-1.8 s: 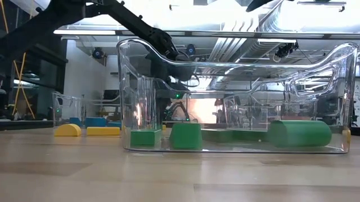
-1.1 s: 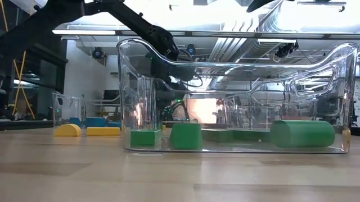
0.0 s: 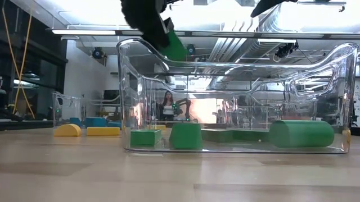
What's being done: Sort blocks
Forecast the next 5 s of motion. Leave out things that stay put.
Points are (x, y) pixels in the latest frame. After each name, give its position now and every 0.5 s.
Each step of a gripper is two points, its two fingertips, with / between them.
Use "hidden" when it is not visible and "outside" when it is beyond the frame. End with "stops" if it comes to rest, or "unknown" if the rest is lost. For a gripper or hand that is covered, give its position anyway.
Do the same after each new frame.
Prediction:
green triangular block: (186, 136) (186, 136) (179, 137) (172, 137) stops
green cube: (172, 47) (194, 123) (192, 126) (190, 129) stops
long yellow bar: (103, 131) (103, 131) (103, 131) (103, 131) (103, 131) (122, 92) (155, 47) (180, 64) (206, 136) stops
robot's left gripper: (174, 54)/(170, 48) (189, 42)/(185, 25) (126, 59)/(123, 49) (104, 108)/(104, 106) (96, 134)/(94, 137) (103, 109)/(103, 109) (143, 46)/(139, 41) (180, 35)/(169, 27) (203, 45)/(194, 34) (218, 116)/(210, 115) (209, 133)/(201, 135)
robot's right gripper: outside/(251, 17) (235, 2)/(251, 20) (235, 3)/(251, 20) (235, 5)/(250, 21) (233, 8)/(249, 24) (234, 9)/(250, 24) (234, 9)/(250, 24) (237, 9)/(252, 25) (239, 10)/(254, 25) (244, 13)/(259, 28) (244, 13)/(259, 28)

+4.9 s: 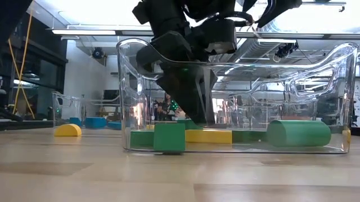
green cube: (190, 130) (186, 130) (183, 130) stops
long yellow bar: (206, 136) (208, 136) (209, 130) (226, 50) (235, 62) hidden hidden hidden hidden hidden hidden
flat yellow block: (156, 128) (156, 128) (156, 128) (156, 128) (156, 128) (156, 128) (156, 128) (162, 120) (177, 100) (192, 79) (212, 79)
robot's left gripper: (212, 125)/(204, 126) (211, 137)/(206, 142) (207, 134)/(204, 136) (219, 41)/(218, 40) (233, 66)/(235, 64) (232, 61)/(242, 54) (169, 86)/(177, 83) (152, 116)/(154, 118) (149, 128)/(150, 130) (156, 120)/(156, 120) (217, 68)/(218, 67)
robot's right gripper: (244, 13)/(259, 28) (244, 13)/(259, 28) (244, 15)/(258, 28) (246, 7)/(260, 20) outside/(262, 1) outside/(262, 1) outside/(262, 2) outside/(261, 1) stops

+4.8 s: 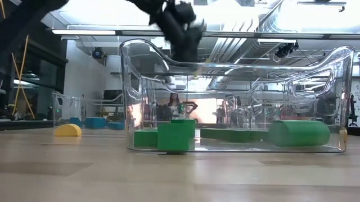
yellow half-round block: (67, 131) (67, 131) (67, 131) (67, 131) (67, 131) (67, 131) (82, 119) (173, 50) (239, 60) (243, 110) (237, 125)
flat yellow block: (201, 67) (229, 95) (256, 123) hidden hidden hidden hidden hidden hidden hidden hidden
robot's left gripper: (196, 75)/(197, 74) (243, 67)/(245, 66) (240, 54)/(250, 50) (195, 35)/(197, 20) (83, 105)/(69, 106) (79, 127)/(67, 129) (73, 134)/(70, 135) (184, 32)/(186, 28) (247, 63)/(251, 60) (247, 63)/(256, 60) (192, 54)/(193, 40)
robot's right gripper: outside outside outside outside/(258, 1) outside/(256, 7) outside/(256, 7) outside/(256, 7) outside/(255, 6) outside stops

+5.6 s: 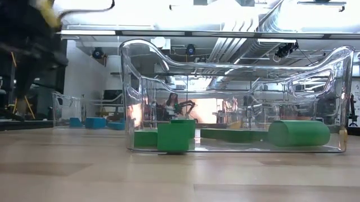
chunky yellow block: hidden hidden hidden hidden hidden hidden (250, 116) (257, 121) (263, 125) stops
robot's left gripper: (20, 100)/outside outside outside outside (181, 35)/(182, 33) (242, 58)/(246, 55) (240, 54)/(248, 50) (201, 28)/(201, 11) (153, 22)/(155, 4) (153, 20)/(155, 3) (155, 11)/outside
robot's right gripper: outside outside outside outside outside outside outside outside/(275, 12) outside outside outside

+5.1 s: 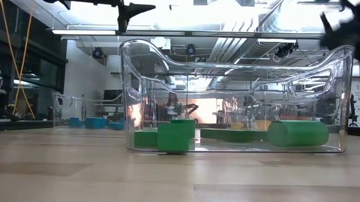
clear plastic bin: (236, 99) (236, 99) (236, 99) (236, 99) (230, 99) (216, 98) (213, 98) (209, 98) (194, 97) (176, 94) (175, 94)
green cylinder: (298, 134) (298, 134) (298, 134) (298, 134) (293, 134) (280, 134) (280, 134) (275, 133) (264, 134) (258, 136) (260, 137)
green triangular block: (173, 137) (173, 137) (173, 137) (173, 137) (167, 137) (152, 137) (148, 137) (145, 137) (123, 138) (92, 140) (90, 140)
flat green block: (148, 138) (148, 138) (148, 138) (148, 138) (143, 138) (129, 139) (126, 139) (123, 139) (103, 139) (75, 140) (74, 140)
long green bar: (236, 135) (236, 135) (236, 135) (236, 135) (231, 135) (218, 135) (216, 135) (213, 135) (202, 135) (189, 137) (188, 137)
green cube: (183, 130) (183, 130) (183, 130) (183, 130) (178, 130) (166, 130) (164, 130) (161, 130) (152, 130) (141, 130) (141, 130)
small yellow block: hidden hidden (265, 96) (248, 127) (248, 127) (247, 127) (246, 127) hidden hidden hidden hidden
robot's left gripper: (156, 7)/outside (155, 9)/outside (156, 7)/outside (155, 10)/outside (155, 10)/outside (155, 11)/outside (155, 12)/outside (154, 15)/outside (154, 17)/outside stops
robot's right gripper: outside (283, 51)/(292, 53) (254, 65)/(273, 68) (278, 69)/(288, 74) (286, 111)/(288, 115) (288, 136)/(285, 133) (284, 134)/(283, 132) (263, 120)/(263, 122) (234, 112)/(236, 117) (235, 99)/(236, 102) (251, 124)/(252, 126)

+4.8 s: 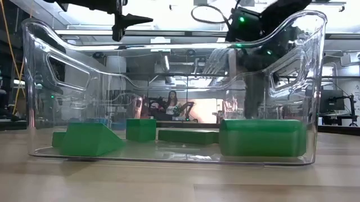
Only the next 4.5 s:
green cylinder: (263, 138) (255, 136) (245, 135) stops
robot's left gripper: (153, 19)/(155, 0) (153, 21)/(155, 2) (153, 21)/(155, 2) (153, 22)/(155, 4) (152, 23)/(155, 5) (152, 23)/(155, 5) (153, 22)/(155, 5) (151, 28)/(154, 11) (154, 18)/(156, 1) (154, 14)/outside
robot's right gripper: (242, 113)/(244, 116) (248, 131)/(249, 132) (246, 139)/(246, 139) (244, 72)/(247, 75) (256, 81)/(271, 85) (299, 19)/(305, 48) outside outside (331, 82)/(325, 82) (267, 72)/(274, 71)

